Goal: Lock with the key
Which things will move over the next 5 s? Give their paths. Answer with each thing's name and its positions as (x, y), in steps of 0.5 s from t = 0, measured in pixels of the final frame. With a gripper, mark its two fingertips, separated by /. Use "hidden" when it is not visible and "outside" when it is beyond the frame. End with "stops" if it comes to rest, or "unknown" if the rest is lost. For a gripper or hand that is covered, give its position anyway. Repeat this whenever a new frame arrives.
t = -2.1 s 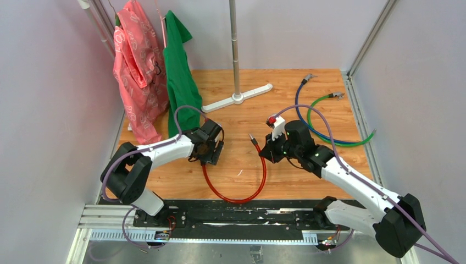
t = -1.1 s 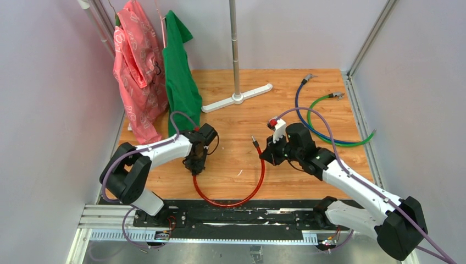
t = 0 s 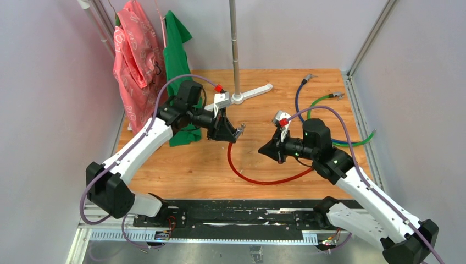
red cable lock: (265, 166) (255, 162) (248, 159) (250, 160) (249, 161) (248, 165) (246, 177) (245, 183) (245, 184) (244, 186) (242, 189)
small metal keys: (242, 125) (238, 130) (235, 134) (235, 131) (235, 131) (235, 129) (239, 141) (241, 145) (241, 146) (243, 151) (250, 156)
robot's left gripper: (236, 137)/(237, 139) (226, 146)/(226, 148) (228, 143)/(229, 144) (230, 141)/(230, 143) (230, 141)/(231, 143) (231, 141)/(232, 142) (235, 156)/(236, 157) (236, 157)/(237, 157) (237, 157)/(237, 158) (238, 161)/(239, 162) (242, 165)/(242, 166)
robot's right gripper: (259, 150)/(259, 150) (288, 147)/(298, 150) (286, 142)/(299, 151) (280, 145)/(294, 149) (283, 151)/(289, 153) (273, 155)/(273, 155) (261, 164)/(262, 164) (257, 170)/(257, 170) (255, 172)/(256, 172) (255, 171)/(255, 171) (256, 176)/(256, 176)

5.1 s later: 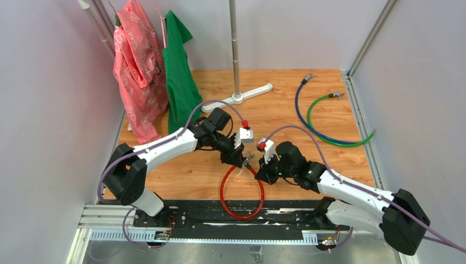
red cable lock: (242, 190) (234, 170) (230, 151) (239, 160) (237, 156) (236, 154) (236, 154) (236, 155) (240, 162) (244, 168) (244, 173)
small metal keys: (250, 157) (251, 150) hidden hidden (240, 144) (240, 143) (242, 146) (243, 146) (244, 139) (245, 132) (246, 134)
robot's left gripper: (243, 164)/(243, 165) (239, 148)/(239, 150) (237, 139)/(236, 141) (233, 145)/(233, 147) (229, 145)/(229, 147) (229, 146)/(229, 148) (231, 149)/(231, 151) (231, 149)/(231, 151) (231, 139)/(232, 140) (240, 143)/(241, 144) (240, 147)/(240, 147)
robot's right gripper: (256, 175)/(256, 175) (251, 159)/(251, 159) (249, 148)/(249, 148) (248, 141)/(248, 141) (263, 137)/(267, 135) (283, 147)/(299, 155) (279, 140)/(291, 153) (275, 152)/(284, 163) (277, 145)/(279, 146) (258, 145)/(259, 145) (251, 158)/(252, 157)

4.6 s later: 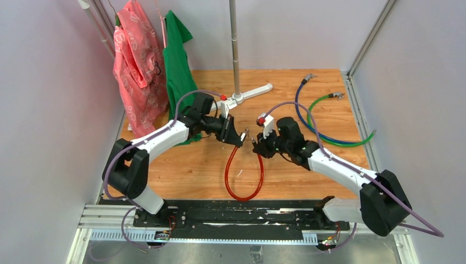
red cable lock: (244, 170) (243, 174) (243, 176) (243, 177) (245, 179) (245, 180) (245, 186) (247, 188) stops
small metal keys: (247, 131) (246, 135) (247, 137) (248, 138) (250, 146) (253, 150) (258, 162) (262, 169) (265, 171) stops
robot's left gripper: (242, 142)/(242, 143) (239, 148)/(240, 148) (241, 149)/(241, 150) (241, 149)/(242, 150) (242, 152)/(243, 154) (246, 156)/(246, 158) (249, 164)/(249, 166) (251, 172)/(251, 174) stops
robot's right gripper: (254, 150)/(255, 149) (251, 158)/(252, 157) (250, 159)/(250, 158) (249, 159)/(250, 158) (250, 159)/(251, 158) (250, 162)/(252, 161) (253, 170)/(255, 169) (256, 178)/(257, 177) (256, 184)/(261, 176) (263, 199)/(272, 183) (267, 194)/(279, 178)

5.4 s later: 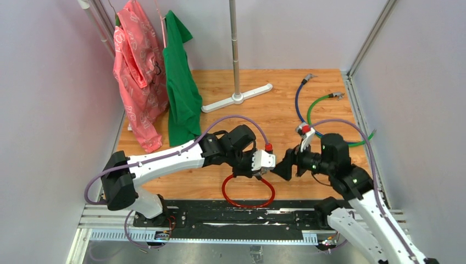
red cable lock: (248, 190) (248, 190) (248, 190) (248, 190) (248, 190) (248, 190) (246, 190) (247, 190) (252, 184) (255, 176) (255, 175)
small metal keys: (265, 171) (265, 172) (264, 172) (264, 172) (263, 173) (261, 175) (260, 176) (261, 173) (244, 153) (219, 131) hidden
robot's left gripper: (252, 174)/(252, 176) (252, 175)/(251, 177) (252, 175)/(252, 177) (253, 175)/(252, 177) (252, 175)/(252, 177) (251, 175)/(251, 177) (249, 175)/(249, 177) (249, 174)/(250, 175) (246, 178)/(246, 178) (244, 179)/(244, 179) (210, 144)/(227, 150)
robot's right gripper: (271, 168)/(282, 159) (280, 164)/(287, 152) (272, 180)/(271, 171) (264, 174)/(264, 170) (263, 173)/(263, 173) (263, 170)/(263, 170) (263, 171)/(263, 171) (262, 171)/(265, 169) (260, 166)/(273, 161) (274, 163)/(287, 165) (291, 173)/(308, 183)

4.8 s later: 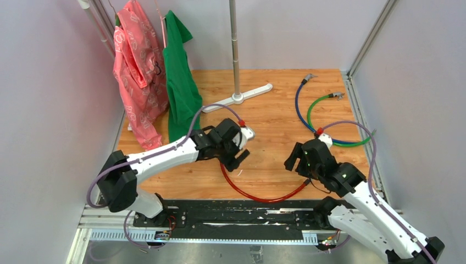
red cable lock: (255, 175) (254, 175) (252, 177) (248, 183) (245, 188) (244, 189) (242, 190) (233, 195) (225, 198) stops
small metal keys: hidden hidden hidden (248, 145) (254, 151) (256, 153) (251, 156) (211, 161) (179, 169) hidden hidden
robot's left gripper: (227, 152)/(237, 165) (214, 150)/(229, 153) (219, 144)/(223, 144) (234, 154)/(235, 154) (244, 163)/(244, 163) (246, 170)/(246, 170) (241, 162)/(242, 163) (217, 147)/(230, 157) (186, 151)/(205, 158) (166, 177)/(184, 179) (182, 189)/(185, 189)
robot's right gripper: (286, 162)/(303, 168) (297, 184)/(313, 195) (299, 181)/(304, 184) (275, 172)/(275, 172) (257, 173)/(257, 173) (256, 174)/(256, 174) (259, 176)/(259, 176) (262, 174)/(262, 174) (263, 173)/(263, 173) stops

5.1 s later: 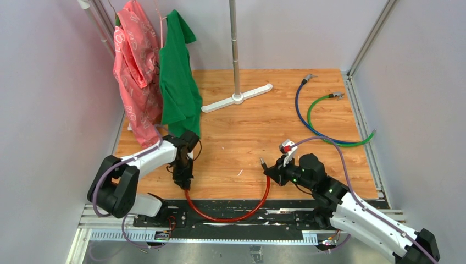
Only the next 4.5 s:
red cable lock: (225, 198) (236, 188) (247, 178) (248, 158) (245, 154) (243, 161) (240, 178) (237, 186) (239, 191) (245, 193)
small metal keys: hidden hidden (242, 161) (236, 161) (238, 174) (241, 171) (246, 157) (245, 168) (247, 177) (248, 179)
robot's left gripper: (186, 187)/(189, 187) (225, 147)/(225, 150) (235, 165)/(234, 167) (227, 148)/(227, 150) (238, 152)/(237, 152) (243, 151)/(241, 153) (236, 170)/(235, 172) (233, 177)/(233, 179) (233, 185)/(232, 187) (235, 183)/(234, 185)
robot's right gripper: (265, 170)/(266, 170) (259, 160)/(259, 159) (260, 167)/(260, 167) (271, 160)/(271, 160) (265, 165)/(265, 165) (263, 168)/(263, 168) (258, 171)/(258, 170) (259, 169)/(260, 169) (257, 180)/(268, 167) (246, 191)/(248, 170)

